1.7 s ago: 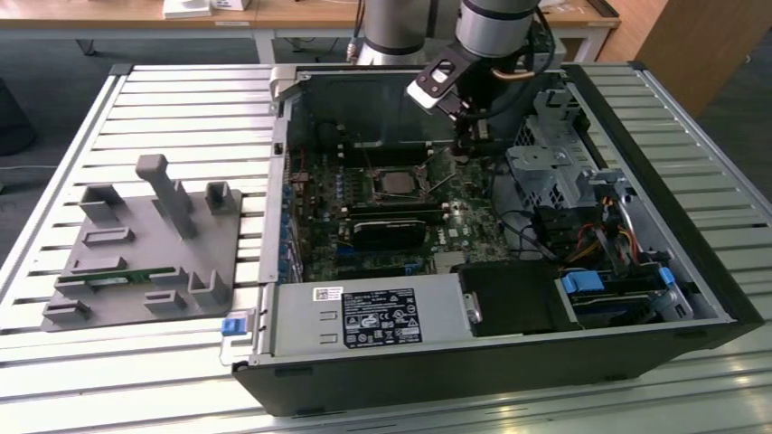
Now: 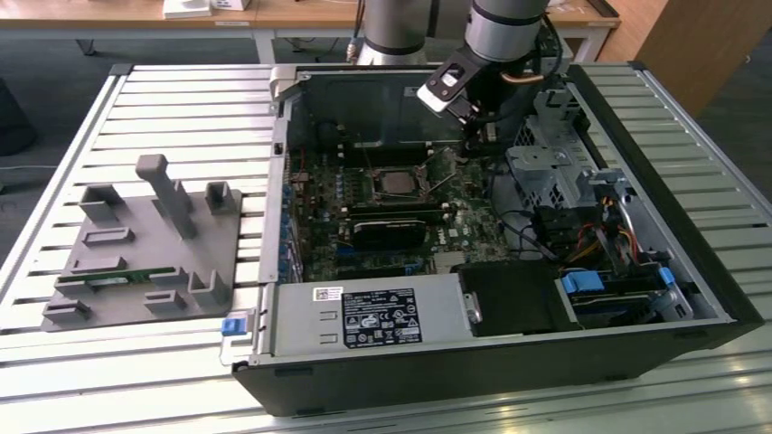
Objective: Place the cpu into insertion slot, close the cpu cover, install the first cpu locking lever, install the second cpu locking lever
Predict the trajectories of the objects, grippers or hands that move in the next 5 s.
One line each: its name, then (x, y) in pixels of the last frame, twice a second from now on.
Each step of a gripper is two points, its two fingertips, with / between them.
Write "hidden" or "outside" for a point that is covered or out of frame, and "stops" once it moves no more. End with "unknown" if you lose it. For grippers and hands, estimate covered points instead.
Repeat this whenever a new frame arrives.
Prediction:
metal CPU locking lever: (440, 183) (440, 183) (440, 183) (439, 182) (437, 181) (434, 180) (432, 179) (430, 178) stops
gripper: (466, 162)/(466, 161) (465, 165)/(465, 165) (461, 166)/(461, 166) (458, 166)/(458, 166) (456, 166)/(456, 166) (453, 167)/(453, 166) (450, 167)/(450, 167) (446, 167)/(445, 167) (441, 167)/(441, 167) stops

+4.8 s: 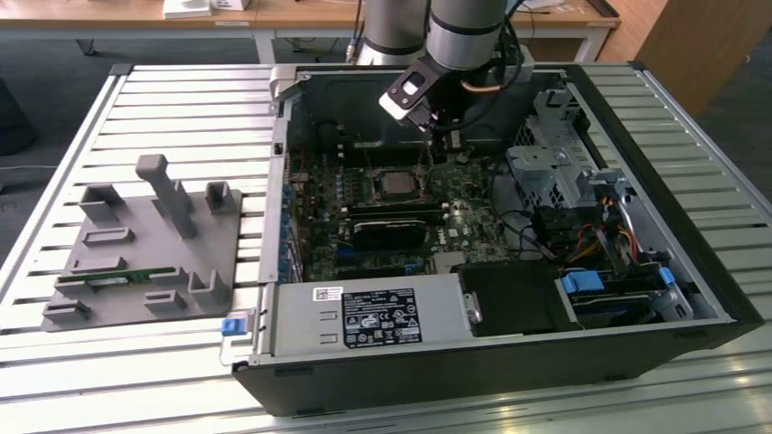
metal CPU locking lever: (426, 177) (424, 176) (422, 176) (420, 176) (419, 176) (417, 176) (413, 177) (409, 178) (406, 180) stops
gripper: (437, 168)/(437, 167) (435, 168)/(435, 168) (433, 168)/(433, 168) (431, 169)/(431, 169) (429, 170)/(429, 170) (424, 171)/(424, 171) (418, 173)/(418, 172) (416, 176)/(416, 175) (411, 178)/(411, 178) (409, 181)/(409, 181) (404, 182)/(404, 182)

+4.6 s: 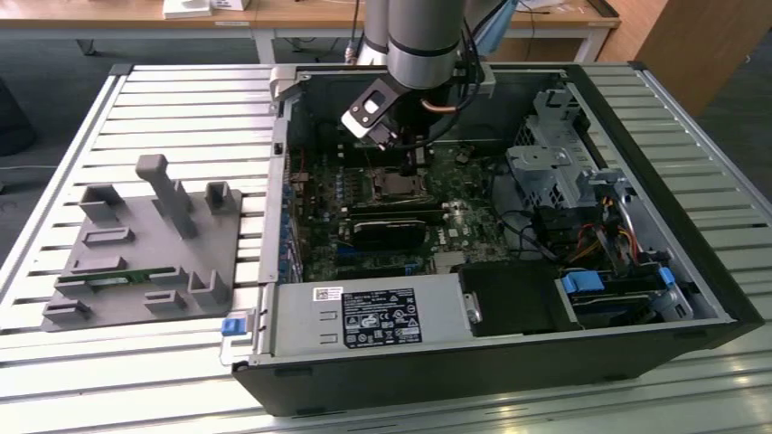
metal CPU locking lever: (404, 182) (402, 184) (400, 186) (399, 188) (398, 190) stops
gripper: (408, 181)/(408, 181) (403, 183)/(403, 182) (399, 184)/(399, 184) (395, 185)/(395, 185) (392, 186)/(392, 185) stops

